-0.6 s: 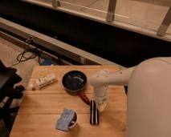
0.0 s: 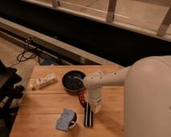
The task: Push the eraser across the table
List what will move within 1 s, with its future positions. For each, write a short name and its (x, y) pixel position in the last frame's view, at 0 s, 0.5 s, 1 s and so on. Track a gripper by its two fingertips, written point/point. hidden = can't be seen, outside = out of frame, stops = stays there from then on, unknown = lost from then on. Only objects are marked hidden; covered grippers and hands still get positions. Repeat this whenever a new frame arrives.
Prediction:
robot's right gripper: (94, 114)/(93, 112) (93, 113)/(91, 112) (99, 107)/(97, 104)

